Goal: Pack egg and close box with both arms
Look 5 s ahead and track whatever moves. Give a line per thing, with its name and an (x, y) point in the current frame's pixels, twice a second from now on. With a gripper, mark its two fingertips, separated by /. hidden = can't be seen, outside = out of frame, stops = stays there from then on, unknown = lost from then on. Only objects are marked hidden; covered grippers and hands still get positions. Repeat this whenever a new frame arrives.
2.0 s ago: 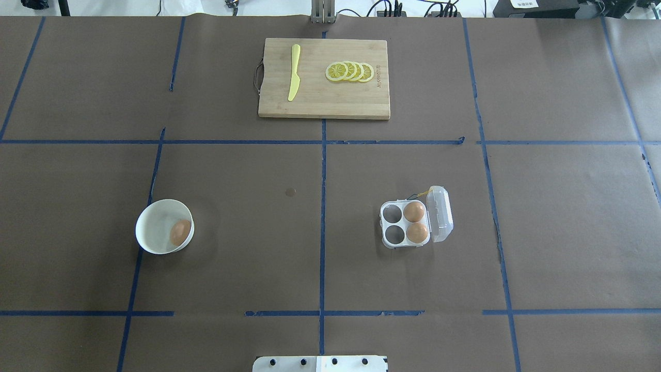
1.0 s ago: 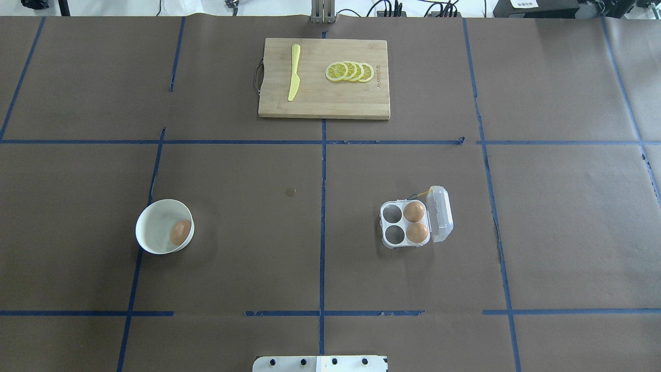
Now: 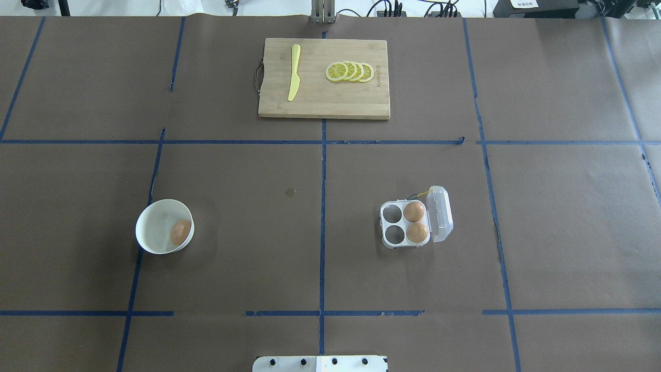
robot's left gripper: outside outside outside/(19, 138) (84, 179)/(112, 181) (126, 206)/(152, 206) (156, 219)/(179, 221) (163, 220)/(185, 224) (162, 221)/(184, 226) (163, 222)/(184, 227) (165, 223)/(186, 228) (169, 223)/(190, 228)

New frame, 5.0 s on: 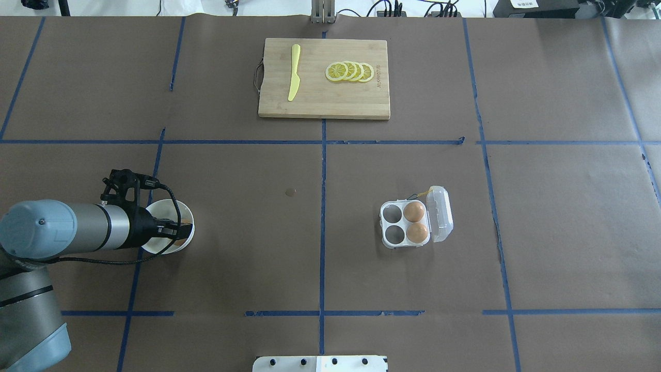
brown egg: (180, 231) (179, 231) (179, 231) (179, 224) (195, 200) (261, 164) (311, 178) (353, 194) (378, 211) (398, 223) (405, 224)
robot's left gripper: (169, 224)/(190, 228) (170, 224)/(189, 228) (169, 225)/(187, 229) (169, 219)/(186, 223) (189, 197)/(206, 203) (255, 159)/(270, 171) (304, 157)/(317, 172) (354, 187)/(366, 203) (382, 208)/(395, 224) (395, 216)/(408, 232) (401, 217)/(414, 233)

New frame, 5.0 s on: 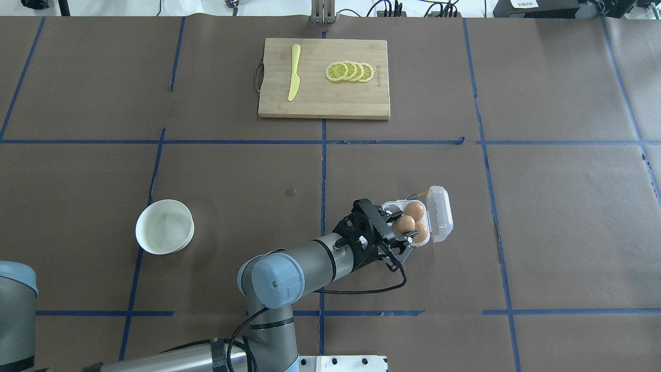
brown egg: (405, 224) (395, 234) stops
robot's left gripper: (401, 217)/(414, 234) (397, 211)/(418, 240) (396, 206)/(418, 236) (378, 183)/(404, 218) (322, 159)/(348, 193) (210, 94)/(237, 129) (33, 28)/(65, 67) outside outside outside outside
robot's right gripper: outside outside outside outside outside outside outside outside outside outside (594, 178)/(619, 179)

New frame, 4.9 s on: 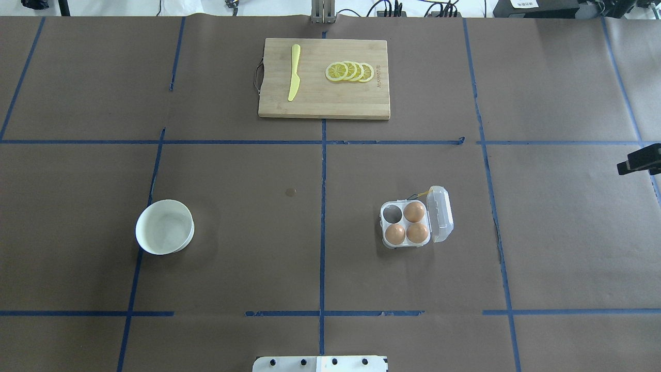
robot's right gripper: (613, 174)/(646, 174) (542, 195)/(548, 197) (461, 204)/(462, 204) (407, 200)/(407, 200) (412, 191)/(424, 195) (480, 174)/(517, 180) (613, 168)/(653, 163) outside outside outside outside

